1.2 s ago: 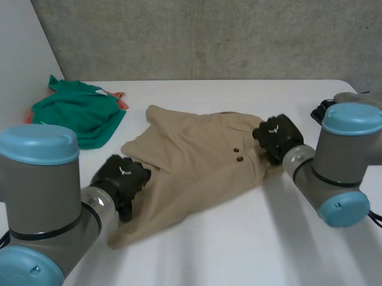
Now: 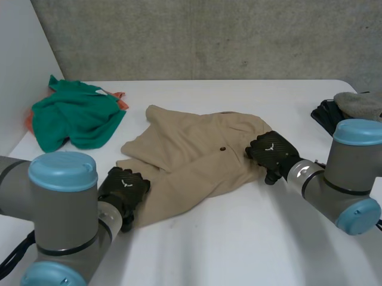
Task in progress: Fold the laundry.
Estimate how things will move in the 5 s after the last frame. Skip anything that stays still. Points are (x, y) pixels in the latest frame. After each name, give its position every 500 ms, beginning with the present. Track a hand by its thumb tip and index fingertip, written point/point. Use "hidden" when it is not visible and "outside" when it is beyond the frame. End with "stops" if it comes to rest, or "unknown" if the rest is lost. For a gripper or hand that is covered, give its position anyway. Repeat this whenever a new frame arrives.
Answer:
khaki shorts: (190, 162) (199, 131) (208, 89) (206, 93) (205, 116) (205, 135) (207, 132) (200, 109) (174, 100) (173, 153) (192, 168)
left robot hand: (126, 229)/(147, 187) (112, 134)/(127, 112) (90, 17)/(101, 10) (112, 41)/(122, 30) (118, 129)/(131, 102) (126, 195)/(139, 157) (139, 174)/(150, 143) (118, 107)/(130, 90) (79, 12)/(91, 5) outside (147, 152)/(157, 106)
right robot hand: (269, 182)/(248, 153) (294, 110)/(283, 92) (322, 27)/(320, 11) (299, 55)/(292, 35) (287, 121)/(276, 95) (277, 173)/(263, 143) (277, 172)/(263, 142) (289, 124)/(276, 94) (297, 53)/(284, 22) (272, 77)/(265, 40) (269, 157)/(255, 113)

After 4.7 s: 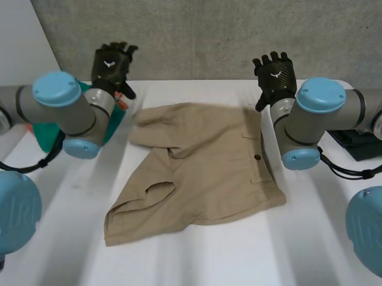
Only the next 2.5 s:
left robot hand: (133, 97)/(135, 48) (156, 188)/(172, 145) (137, 167)/(141, 136) (123, 208)/(138, 165) (116, 230)/(134, 186) (118, 226)/(130, 194)
right robot hand: (258, 108)/(256, 61) (276, 189)/(254, 148) (277, 204)/(257, 162) (280, 210)/(256, 172) (281, 212)/(257, 178) (281, 207)/(260, 179)

